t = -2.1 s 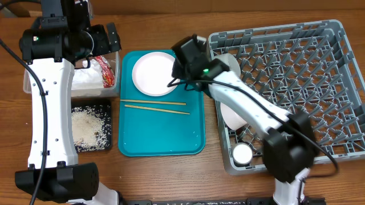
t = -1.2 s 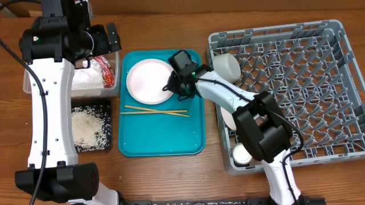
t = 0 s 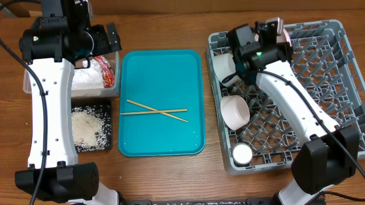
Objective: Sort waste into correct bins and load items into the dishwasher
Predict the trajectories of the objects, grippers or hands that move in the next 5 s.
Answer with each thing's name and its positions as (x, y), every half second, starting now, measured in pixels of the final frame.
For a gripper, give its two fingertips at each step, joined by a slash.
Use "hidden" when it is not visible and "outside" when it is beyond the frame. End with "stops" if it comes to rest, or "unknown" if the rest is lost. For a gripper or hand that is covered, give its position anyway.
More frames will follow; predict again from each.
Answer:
pink plate: (274, 50) (265, 64) (263, 67) stops
wooden chopstick: (153, 112) (153, 112) (153, 112) (153, 112) (155, 109) (165, 93) (174, 77) (202, 74) (240, 87) (250, 90) (250, 90)
robot's right gripper: (296, 49)/(297, 49) (259, 58)/(291, 53) (188, 66)/(211, 54) (163, 116)/(172, 99) (162, 120)/(167, 109) (167, 112)/(167, 112) (172, 94)/(173, 93) (237, 66)/(238, 66) (262, 77)/(274, 76) (202, 77)/(214, 72) (169, 111)/(176, 101)

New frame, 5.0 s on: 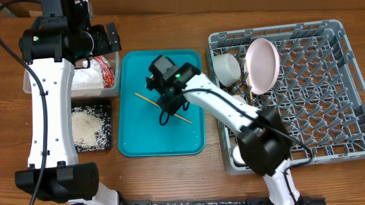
wooden chopstick: (163, 108) (163, 108) (193, 97) (224, 85) (254, 74) (248, 85) stops
robot's right gripper: (169, 111)/(176, 101) (170, 112)/(174, 106) (169, 109)/(169, 108) (191, 76)/(191, 76) (255, 68)/(263, 67) (233, 67)/(263, 61) (252, 58)/(290, 52) (291, 33)/(333, 35) (292, 89)/(326, 91) (280, 109)/(310, 109) (273, 114)/(302, 113)

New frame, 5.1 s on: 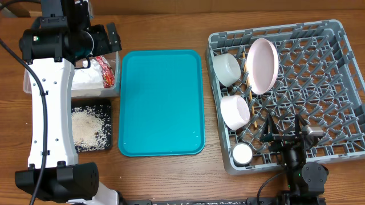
robot's left gripper: (89, 48)/(119, 39) (89, 48)/(119, 39) (83, 35)/(115, 30) (91, 94)/(124, 94) (101, 117)/(132, 118) (100, 120)/(131, 121) stops

